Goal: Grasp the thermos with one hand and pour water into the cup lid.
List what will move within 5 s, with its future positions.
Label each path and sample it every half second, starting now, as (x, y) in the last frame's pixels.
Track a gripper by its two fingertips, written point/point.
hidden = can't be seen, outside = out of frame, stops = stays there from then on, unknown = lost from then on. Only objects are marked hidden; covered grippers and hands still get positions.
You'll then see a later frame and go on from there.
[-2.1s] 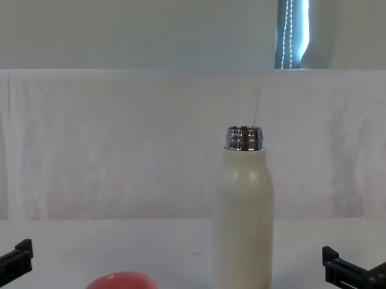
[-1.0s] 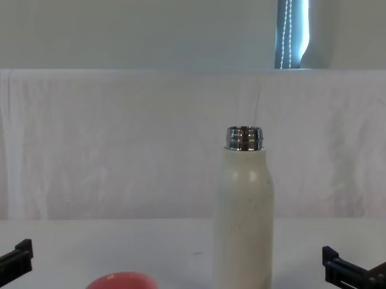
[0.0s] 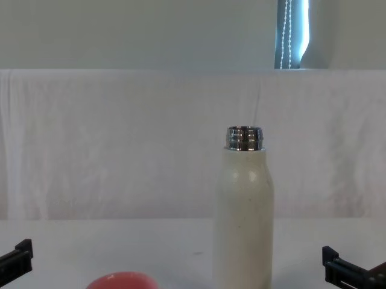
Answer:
white thermos bottle: (244, 218) (244, 218) (244, 218) (244, 218) (244, 218) (243, 218) (241, 218) (242, 218) (243, 218) (242, 218) (244, 209)
robot's right gripper: (325, 242)/outside (312, 238)/(373, 228) (266, 222)/(325, 212) (240, 217)/(298, 207) (222, 216)/(279, 204) (217, 217)/(273, 205) (215, 218)/(270, 207) (215, 216)/(267, 208) (211, 218)/(262, 210) (207, 220)/(259, 212) (210, 210)/(260, 203)

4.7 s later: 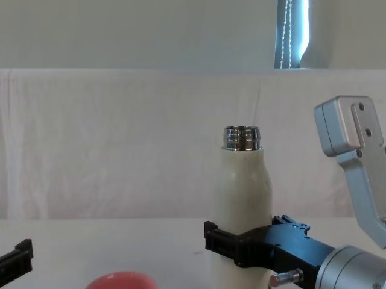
white thermos bottle: (242, 218) (246, 204) (247, 199) (248, 195) (249, 193) (251, 194) (257, 198) (250, 205) (241, 216) (232, 226) (230, 230)
robot's right gripper: (208, 219)/(258, 212) (212, 196)/(262, 190) (216, 180)/(267, 175) (215, 182)/(267, 176) (215, 182)/(266, 176) (216, 183)/(267, 177) (221, 192)/(273, 168) (216, 213)/(262, 170) (204, 242)/(241, 187) (207, 256)/(235, 196) (208, 262)/(229, 201)

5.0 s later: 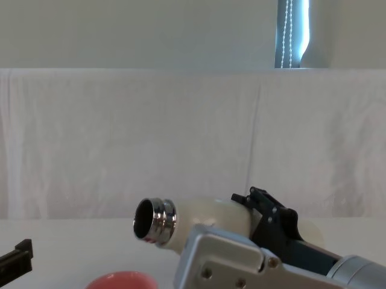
white thermos bottle: (230, 230) (231, 232) (230, 227) (229, 222) (228, 217) (228, 214) stops
robot's right gripper: (208, 262)/(229, 201) (212, 263)/(227, 202) (211, 263)/(221, 202) (212, 253)/(220, 193) (211, 246)/(219, 186) (212, 242)/(220, 182) stops

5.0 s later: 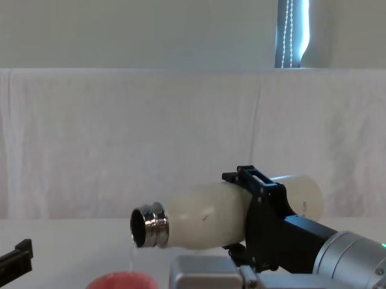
white thermos bottle: (229, 213) (234, 207) (238, 200) (242, 192) (245, 187) (246, 182) (251, 173) (258, 164) (265, 165) (262, 178) (257, 194)
robot's right gripper: (213, 241)/(220, 182) (210, 223)/(232, 164) (211, 219)/(241, 161) (218, 212)/(250, 155) (219, 207)/(251, 150) (220, 203)/(253, 147) (219, 191)/(258, 138) (221, 176)/(267, 131) (226, 163)/(278, 137) (221, 179)/(273, 160) (219, 197)/(270, 186)

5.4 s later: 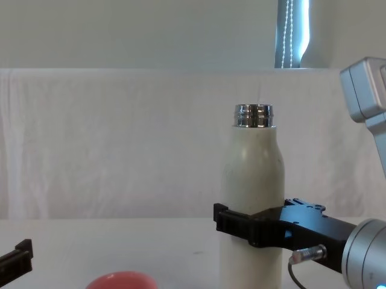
white thermos bottle: (252, 207) (250, 209) (249, 211) (247, 214) (244, 216) (242, 217) (242, 217) (250, 217) stops
robot's right gripper: (218, 201)/(267, 195) (217, 204)/(266, 197) (216, 209)/(265, 202) (213, 210)/(262, 204) (209, 215)/(258, 208) (207, 219)/(258, 211) (212, 218)/(263, 211) (234, 226)/(286, 220) (261, 233)/(316, 223) (278, 235)/(335, 223) (300, 245)/(361, 232)

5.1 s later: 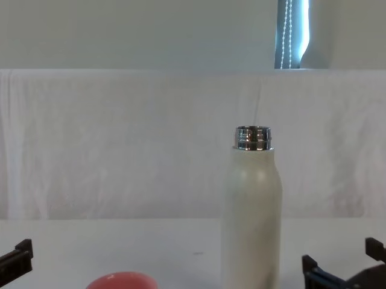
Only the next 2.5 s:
robot's right gripper: (304, 250)/(365, 237) (315, 265)/(377, 252) stops

